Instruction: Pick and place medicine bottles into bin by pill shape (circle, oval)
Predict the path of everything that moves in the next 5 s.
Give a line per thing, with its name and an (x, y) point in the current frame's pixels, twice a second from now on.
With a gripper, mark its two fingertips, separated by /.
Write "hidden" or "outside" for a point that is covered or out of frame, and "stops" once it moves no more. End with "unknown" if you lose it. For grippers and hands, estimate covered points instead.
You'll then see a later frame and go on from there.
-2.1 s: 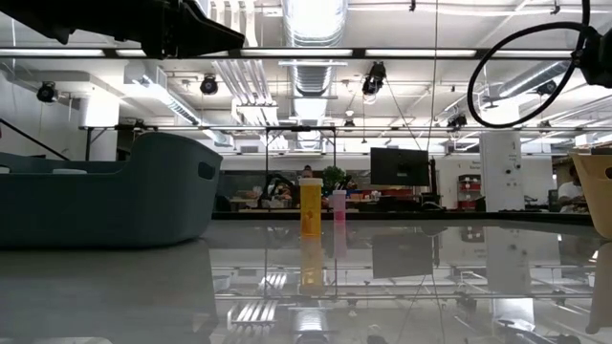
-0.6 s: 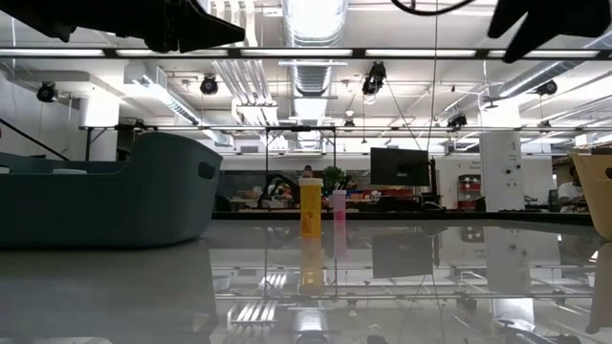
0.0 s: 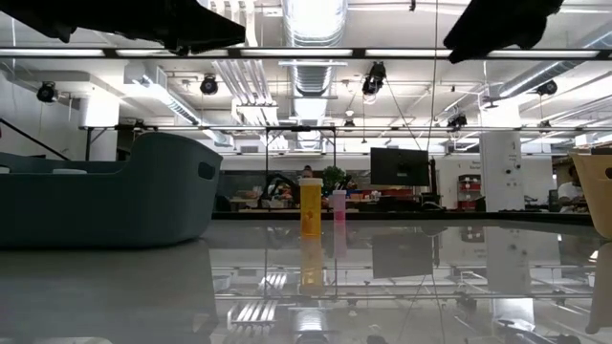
robot's left gripper: (242, 38)/(242, 33) (262, 43)/(264, 34) (299, 76)/(307, 71) (338, 117)/(347, 115) (337, 159)/(351, 160) (327, 180)/(346, 185) (325, 184)/(343, 189) (326, 184)/(342, 188) (325, 184)/(342, 188) (326, 184)/(341, 188) (325, 184)/(335, 188)
robot's right gripper: (447, 49)/(451, 62) (421, 44)/(424, 58) (412, 57)/(414, 68) (424, 54)/(424, 65) (426, 59)/(426, 68) (426, 60)/(426, 69) (426, 60)/(427, 69) stops

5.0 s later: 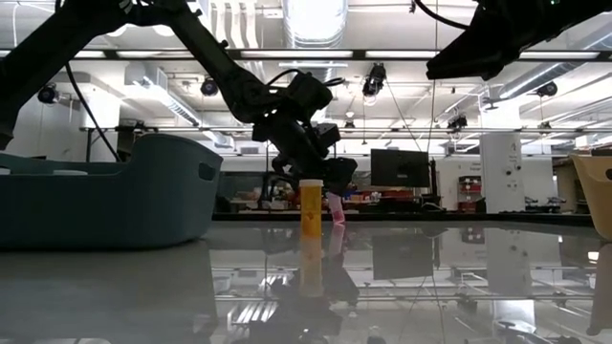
pink pill bottle: (336, 207) (337, 206) (338, 206) (338, 206) (338, 206) (338, 206) (337, 206) (337, 205) (336, 206) (339, 193) (359, 142)
robot's left gripper: (325, 184)/(335, 188) (328, 182)/(338, 187) (331, 177)/(340, 181) (322, 144)/(338, 140) (324, 173)/(343, 169) (323, 184)/(342, 181) (320, 191)/(339, 189) (320, 189)/(340, 187) (326, 188)/(338, 187) (329, 186)/(337, 185) (347, 128)/(354, 126)
robot's right gripper: (428, 64)/(428, 72) (428, 64)/(428, 72) (428, 64)/(428, 72) (429, 66)/(428, 73) (430, 68)/(429, 75) (430, 68)/(429, 75) (430, 68)/(429, 75) (430, 68)/(429, 75) (430, 68)/(429, 75) (430, 68)/(429, 75) (436, 80)/(434, 85)

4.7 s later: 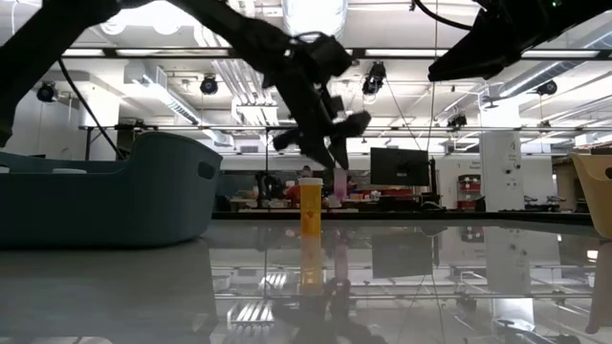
pink pill bottle: (340, 183) (374, 118) (412, 79) (428, 74) (429, 68) (429, 61) (465, 46) (553, 19) (606, 3) hidden hidden
robot's left gripper: (332, 167)/(341, 166) (364, 95)/(371, 91) (397, 55)/(404, 47) (410, 54)/(417, 46) (410, 55)/(418, 46) (385, 43)/(399, 24) (337, 31)/(338, 14) (298, 38)/(295, 23) (275, 47)/(269, 33) (270, 35)/(263, 19) (270, 34)/(263, 20)
robot's right gripper: (430, 69)/(430, 76) (436, 81)/(434, 85) (434, 75)/(431, 81) (426, 76)/(423, 80) (425, 77)/(424, 79) (425, 77)/(424, 80) (441, 33)/(438, 45) (527, 23)/(527, 39) outside outside outside

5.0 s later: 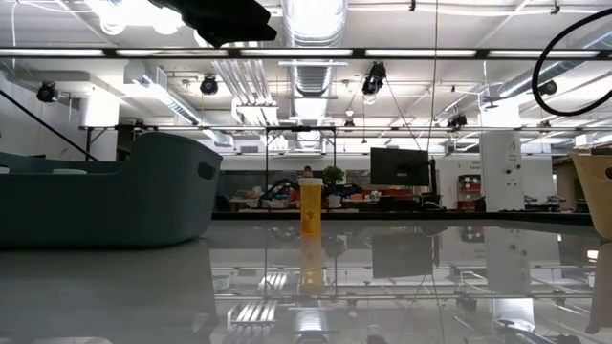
robot's left gripper: (270, 34)/(263, 20) (270, 35)/(263, 20) (270, 36)/(262, 21) (270, 36)/(262, 22) (272, 46)/(265, 33) (268, 40)/(259, 26) (240, 22)/(230, 9) (209, 19)/(196, 6) (195, 18)/(181, 4) stops
robot's right gripper: outside outside outside outside (496, 69)/(505, 81) (396, 49)/(403, 63) (361, 74)/(370, 85) (292, 90)/(301, 99) (306, 134)/(314, 135) (308, 149)/(321, 149) (307, 170)/(321, 169)

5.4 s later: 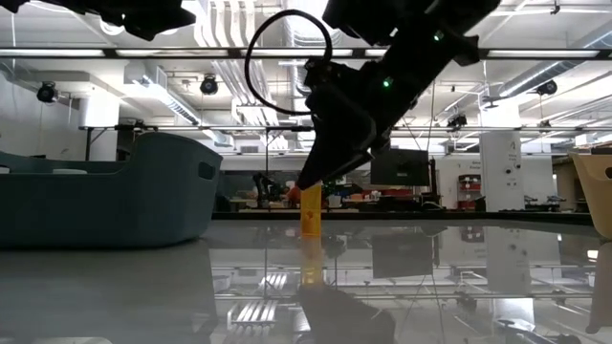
orange pill bottle: (311, 206) (311, 206) (310, 205) (404, 151) (499, 97) (593, 42) hidden hidden hidden hidden hidden
robot's left gripper: (194, 18)/(180, 5) (195, 17)/(180, 4) (195, 17)/(180, 4) (195, 17)/(181, 4) (197, 20)/(182, 8) (204, 15)/(190, 2) outside outside stops
robot's right gripper: (303, 184)/(318, 183) (304, 185)/(314, 184) (305, 184)/(311, 183) (311, 154)/(317, 156) (403, 63)/(407, 75) (571, 19)/(563, 38) outside outside outside outside outside

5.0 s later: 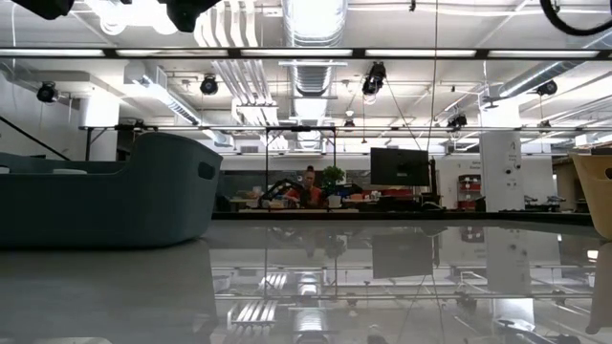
robot's left gripper: outside outside (254, 6)/outside (255, 8)/outside (255, 8)/outside (255, 9)/outside (254, 11)/outside (252, 2)/outside outside outside outside
robot's right gripper: outside outside outside (442, 19)/(438, 21) (379, 39)/(377, 41) (372, 59)/(371, 60) (390, 35)/(388, 38) (417, 24)/(415, 26) stops

